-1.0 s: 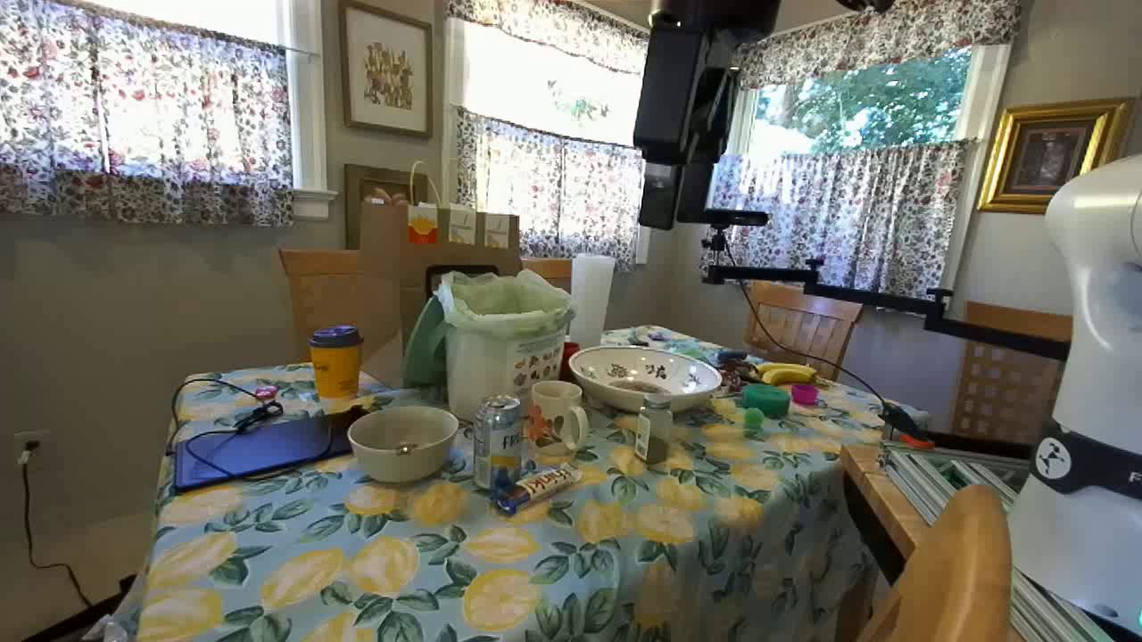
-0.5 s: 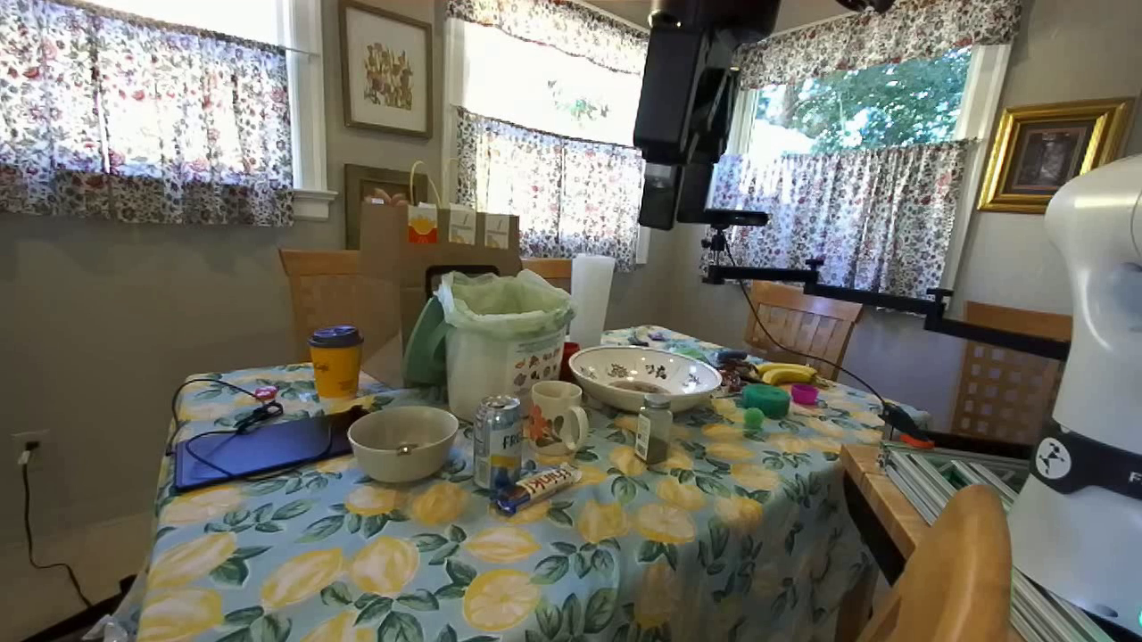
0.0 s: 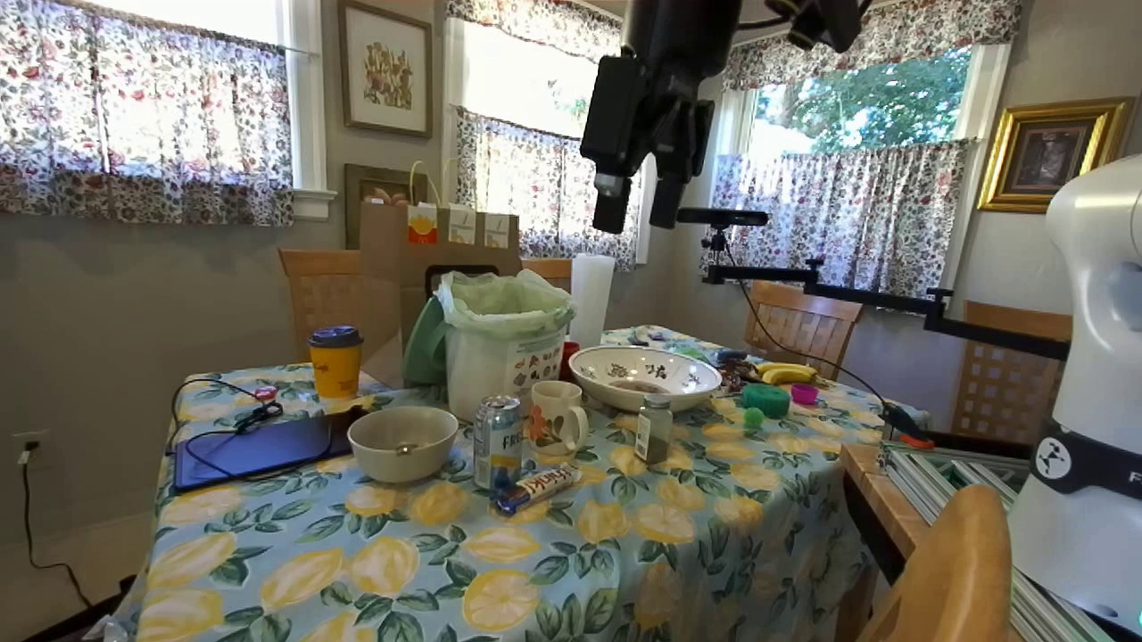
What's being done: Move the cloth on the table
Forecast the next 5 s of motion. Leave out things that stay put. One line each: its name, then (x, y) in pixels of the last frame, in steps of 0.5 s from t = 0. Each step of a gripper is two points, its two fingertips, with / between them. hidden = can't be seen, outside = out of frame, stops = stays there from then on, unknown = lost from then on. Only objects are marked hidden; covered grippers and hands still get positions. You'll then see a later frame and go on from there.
gripper: (656, 225)/(606, 230) (639, 297)/(579, 302) (671, 401)/(617, 418) (674, 411)/(621, 430) (666, 403)/(612, 416) (667, 423)/(613, 436) (660, 464)/(604, 478) (657, 497)/(600, 513) (649, 516)/(591, 534) (638, 525)/(587, 540) (631, 531)/(589, 542)

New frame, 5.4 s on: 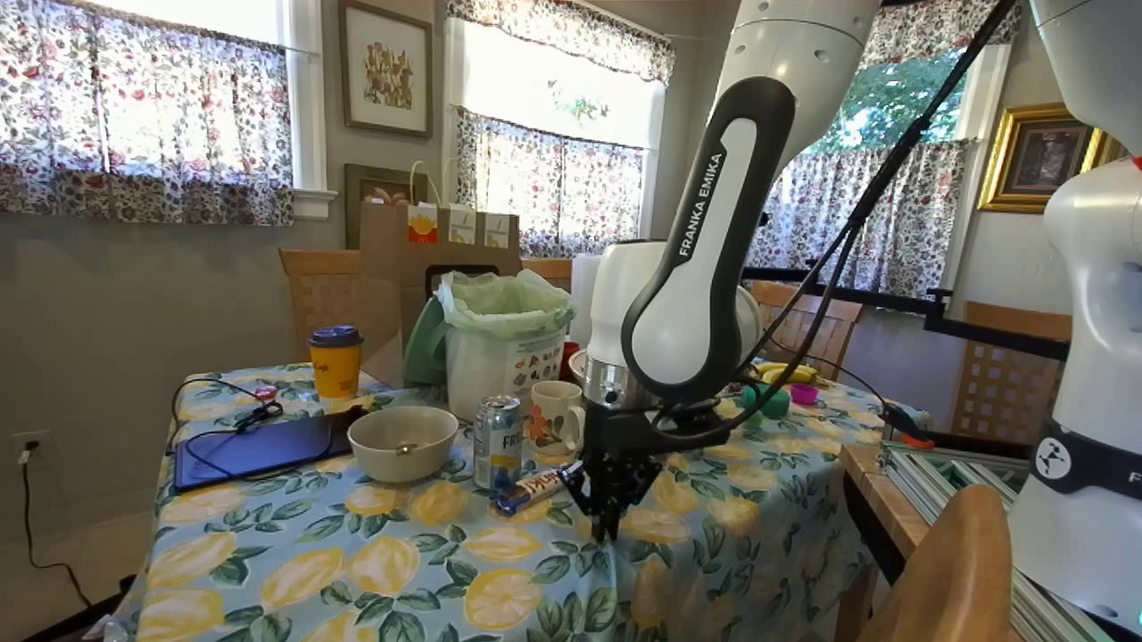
blue soda can: (498, 442) (492, 441) (487, 440) (483, 434) (478, 421) stops
wrapped snack bar: (537, 487) (530, 481) (524, 476) (511, 469) (492, 462) (485, 465) stops
small green toy: (753, 421) (748, 420) (742, 418) (738, 417) (738, 417) (755, 416) (775, 413) stops
gripper: (609, 534)/(598, 537) (605, 534)/(604, 534) (600, 493)/(599, 493) (594, 429)/(593, 429) (596, 420)/(595, 420) (608, 424)/(595, 423) (630, 423)/(580, 417) (645, 421)/(579, 414) (657, 424)/(590, 421) stops

